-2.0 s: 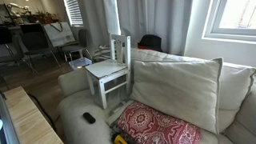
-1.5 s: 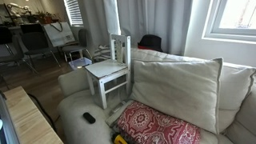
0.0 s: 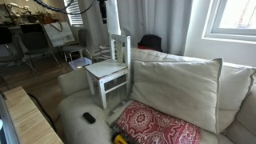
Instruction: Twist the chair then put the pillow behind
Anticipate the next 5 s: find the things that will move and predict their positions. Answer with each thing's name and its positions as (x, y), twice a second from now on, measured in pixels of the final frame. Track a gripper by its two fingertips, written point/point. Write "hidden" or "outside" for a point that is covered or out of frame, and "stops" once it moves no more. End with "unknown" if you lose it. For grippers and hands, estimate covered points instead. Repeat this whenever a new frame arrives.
gripper: (106, 24)/(104, 18) (105, 24)/(104, 17) (104, 30)/(105, 22) (105, 34)/(107, 25) (104, 33)/(106, 24) (108, 37)/(110, 29) (113, 39)/(115, 31) (113, 41)/(116, 32) (113, 41)/(116, 33) (114, 42)/(117, 36) (114, 43)/(117, 36)

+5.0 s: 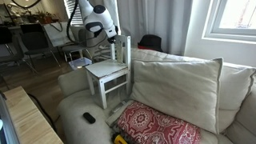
small white wooden chair: (110, 71) (110, 71) (111, 71) (108, 70) (105, 68) (103, 66) (102, 65) (102, 66) (102, 65) (102, 65) (101, 67)
gripper: (114, 43)/(117, 36) (115, 42)/(117, 39) (116, 41)/(117, 39) (110, 40)/(110, 38) (101, 39)/(102, 37) (97, 39)/(97, 37) (95, 38)/(95, 37) (96, 39)/(96, 38) (94, 38)/(93, 38) (94, 36)/(93, 36) (91, 39)/(90, 39)

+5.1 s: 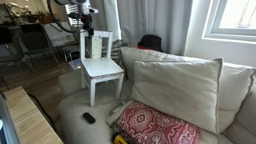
gripper: (91, 40)/(90, 39) (89, 39)/(86, 38) (90, 39)/(83, 37) (89, 36)/(82, 33) (93, 34)/(87, 30) (111, 24)/(107, 21) (123, 31)/(122, 28) (124, 33)/(123, 30) (139, 48)/(142, 44) (147, 59)/(151, 55) (151, 66)/(155, 60)

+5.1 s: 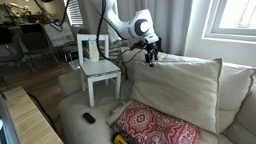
beige pillow: (178, 90) (178, 90) (178, 89) (172, 77) (165, 65) (155, 50) (141, 46) (123, 42) (104, 41) (97, 41) (91, 42)
gripper: (152, 66)/(156, 61) (155, 69)/(158, 66) (155, 68)/(156, 67) (155, 61)/(155, 60) (148, 44)/(148, 44) (138, 27)/(138, 27) (133, 20)/(132, 20) (119, 22)/(118, 22) (105, 23)/(104, 23) (103, 23)/(102, 22) (91, 25)/(89, 24)

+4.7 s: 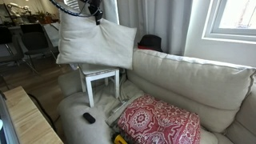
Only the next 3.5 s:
beige pillow: (95, 42) (88, 42) (85, 43) (85, 45) (86, 47) stops
gripper: (99, 25)/(97, 24) (88, 25)/(87, 24) (86, 28)/(85, 27) (84, 30)/(83, 28) (84, 31)/(81, 27) (89, 28)/(83, 20) (94, 17)/(87, 11) outside

